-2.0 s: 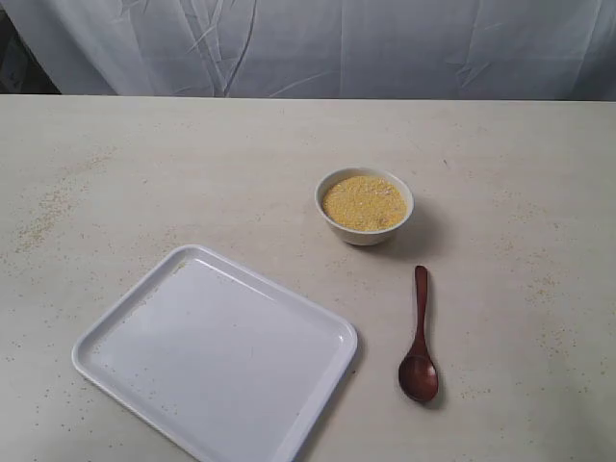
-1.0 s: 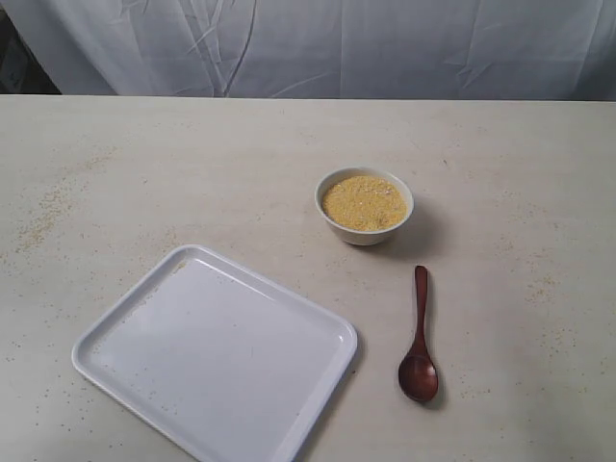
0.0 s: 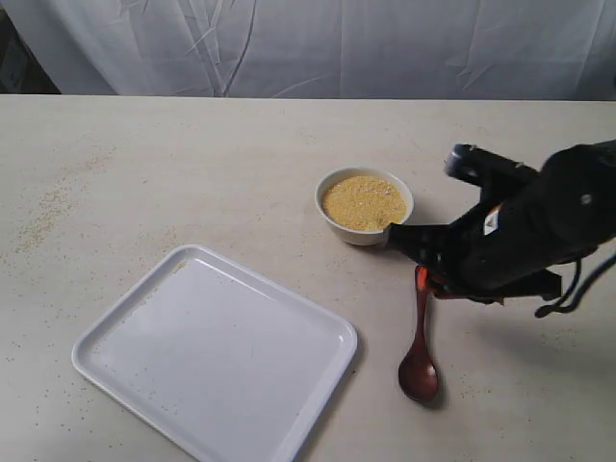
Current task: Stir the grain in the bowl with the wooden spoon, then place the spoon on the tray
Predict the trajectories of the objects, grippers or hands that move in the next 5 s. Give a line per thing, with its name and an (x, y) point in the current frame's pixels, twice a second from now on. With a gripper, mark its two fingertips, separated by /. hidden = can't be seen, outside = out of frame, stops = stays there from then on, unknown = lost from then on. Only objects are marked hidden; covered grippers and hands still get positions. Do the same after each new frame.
dark wooden spoon: (419, 344) (419, 344) (412, 308) (396, 227) (380, 182) (371, 189) (371, 189) (371, 189) (371, 189) (375, 170) (383, 140)
robot's right gripper: (421, 281)/(439, 286) (405, 303)/(440, 311) (413, 271)/(424, 274) (436, 118)/(444, 126) (399, 153)/(406, 160) (385, 79)/(420, 100) (502, 123)/(502, 123) (454, 131)/(456, 134) (406, 141)/(416, 172) (410, 138)/(417, 162) (420, 104)/(421, 110)

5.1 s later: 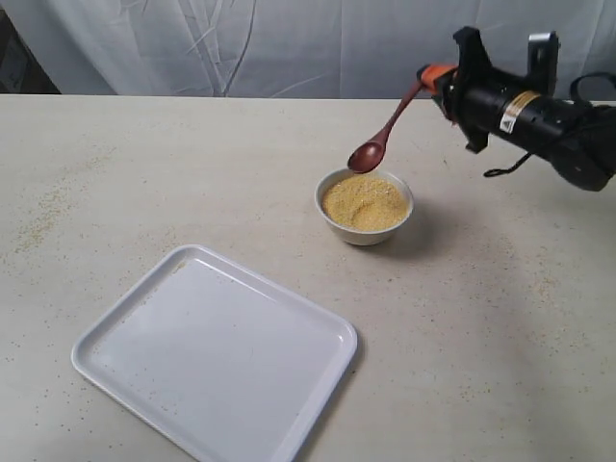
dark wooden spoon: (384, 134) (376, 150) (368, 166) (360, 182) (364, 153) (353, 167) (356, 177) (361, 177) (341, 152) (299, 165) (236, 325)
robot's right gripper: (424, 66)/(426, 72) (354, 93)/(359, 91) (337, 69)/(343, 68) (327, 113)/(332, 111) (339, 98)/(344, 96) (294, 92)/(300, 89) (316, 74)/(321, 71) (321, 117)/(326, 114) (321, 78)/(327, 75) (244, 60)/(251, 60) (140, 298)/(146, 297)

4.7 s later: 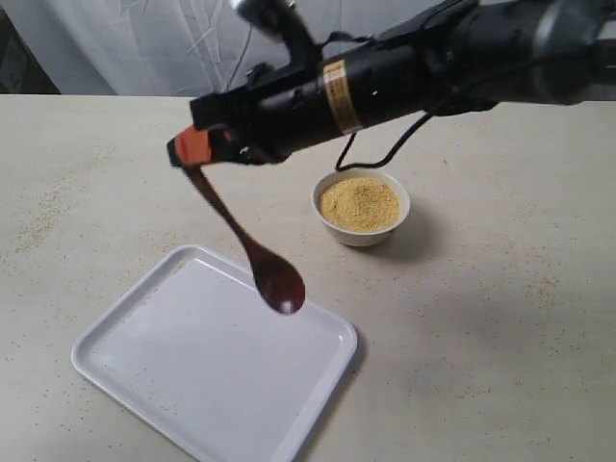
dark wooden spoon: (247, 242) (228, 380) (229, 369) stops
robot's right gripper: (170, 156)/(176, 156) (135, 322)/(165, 314) (135, 226)/(187, 215) (299, 44)/(301, 43) (557, 130)/(557, 130) outside outside outside outside outside outside

